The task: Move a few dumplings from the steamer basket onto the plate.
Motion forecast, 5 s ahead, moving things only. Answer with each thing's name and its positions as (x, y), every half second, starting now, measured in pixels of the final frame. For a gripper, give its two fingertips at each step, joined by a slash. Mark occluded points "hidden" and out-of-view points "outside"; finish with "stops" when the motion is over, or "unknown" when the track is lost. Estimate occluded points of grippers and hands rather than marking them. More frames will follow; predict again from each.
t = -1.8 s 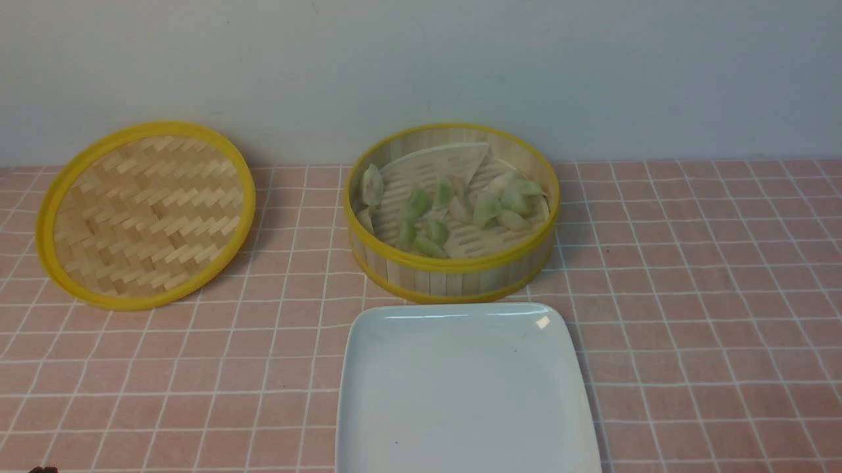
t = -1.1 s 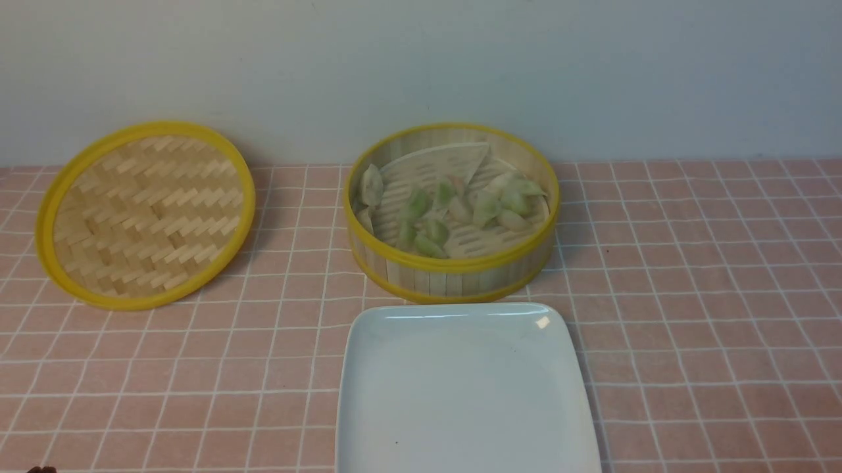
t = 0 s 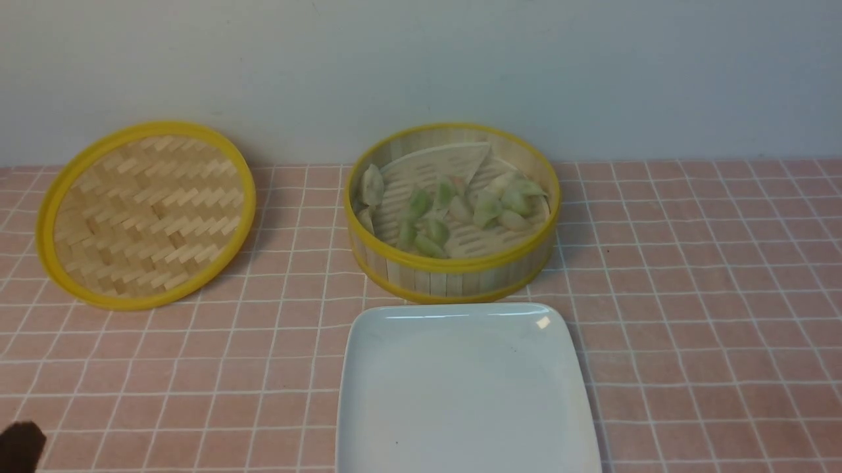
green dumpling: (407, 234) (407, 234) (407, 234) (407, 234) (407, 234) (407, 234) hidden (417, 246) (439, 370) (436, 391) (430, 389)
robot's left gripper: (40, 445)/(40, 445) outside (149, 299)/(149, 299) (360, 195)/(360, 195) (399, 211)/(418, 222) (394, 224)/(418, 236) (386, 206)/(400, 211) (417, 217)/(433, 222) (440, 351)/(470, 364) (412, 261)/(413, 261) (263, 264)/(263, 264)
robot's right gripper: outside outside (795, 284)/(795, 284) (783, 271)/(783, 271) (783, 268)/(783, 268) (783, 262)/(783, 262) (782, 262)/(782, 262) (776, 257)/(776, 257) (753, 249)/(753, 249) (598, 153)/(599, 153) (513, 203)/(530, 195)

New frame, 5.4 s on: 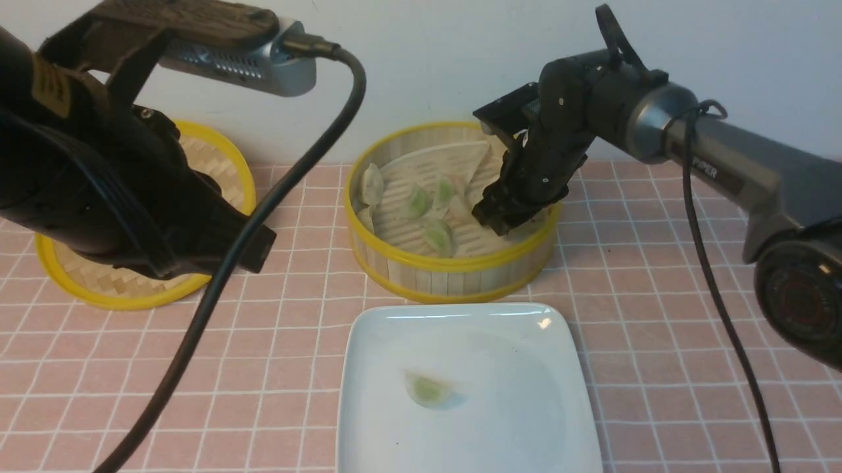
green dumpling: hidden hidden hidden hidden hidden hidden (484, 215) (498, 238) (522, 274) (531, 305) (530, 333)
robot's left gripper: (225, 257)/(225, 257) (218, 254)/(218, 254) (218, 254)/(218, 254) (218, 254)/(218, 254) (218, 254)/(218, 254) (212, 252)/(212, 252) (212, 252)/(212, 252) (211, 251)/(211, 251) (210, 251)/(210, 251) (256, 264)/(256, 264) (380, 190)/(380, 190)
robot's right gripper: (500, 228)/(522, 214) (509, 215)/(530, 201) (513, 214)/(526, 207) (498, 123)/(514, 117) (494, 358)/(510, 350) (460, 329)/(506, 307) (475, 203)/(517, 191) (476, 221)/(490, 218) (491, 160)/(509, 157) (507, 362)/(533, 353) (560, 319)/(592, 303)

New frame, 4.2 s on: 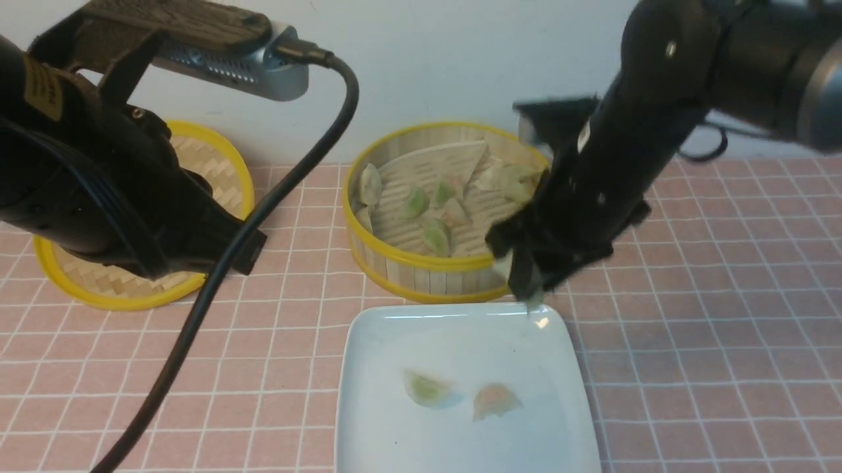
green dumpling: (531, 289) (530, 316) (529, 344) (529, 360) stops
green dumpling: (437, 240) (437, 240) (437, 240) (434, 242) (428, 211) (428, 160) hidden (409, 417) (408, 445) stops
robot's left gripper: (213, 254)/(213, 254) (298, 254)/(298, 254) (421, 178)/(423, 178) (411, 231)/(451, 240) (413, 242)/(442, 249) (426, 109)/(462, 115) (382, 364)/(419, 380) (388, 385)/(433, 405) (405, 292)/(409, 293) (173, 282)/(173, 282) (118, 328)/(118, 328)
robot's right gripper: (518, 279)/(538, 274) (500, 360)/(543, 343) (644, 265)/(654, 261) (763, 301)/(763, 301) (764, 299)/(764, 299) (759, 293)/(759, 293) (749, 277)/(749, 277) (748, 278)/(748, 278) outside outside outside

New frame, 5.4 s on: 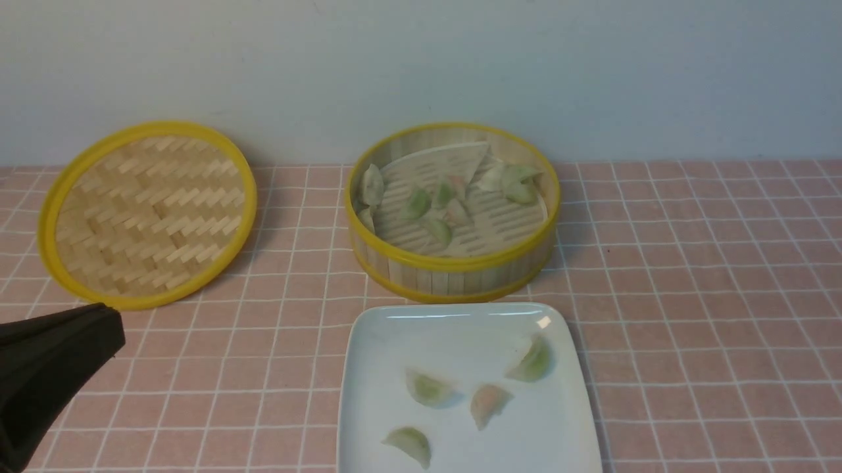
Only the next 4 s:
robot's left gripper: (117, 328)/(117, 328) (61, 459)/(61, 459) outside stops

